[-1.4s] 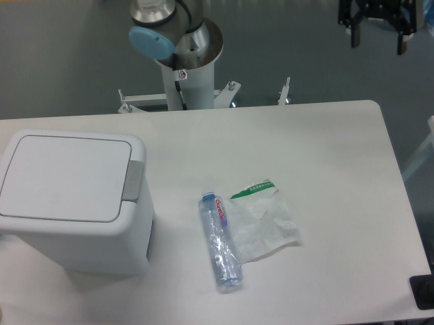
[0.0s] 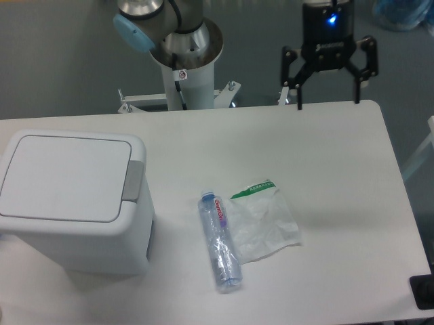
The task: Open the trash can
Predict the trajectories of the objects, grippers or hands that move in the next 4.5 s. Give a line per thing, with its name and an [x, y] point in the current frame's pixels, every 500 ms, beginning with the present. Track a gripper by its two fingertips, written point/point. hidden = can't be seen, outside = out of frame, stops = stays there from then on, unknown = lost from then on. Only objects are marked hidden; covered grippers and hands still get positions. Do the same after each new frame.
white trash can lid: [66, 178] [66, 178] [66, 178] [66, 178] [66, 178] [66, 178] [66, 178] [60, 175] [12, 151] [10, 158]
gripper: [354, 102]/[301, 109] [300, 132]/[249, 134] [244, 168]/[193, 167] [209, 184]/[157, 183] [195, 190]/[144, 187] [194, 190]/[142, 187] [190, 191]/[139, 188] [190, 191]/[139, 188] [191, 191]/[139, 188] [218, 179]/[161, 178]

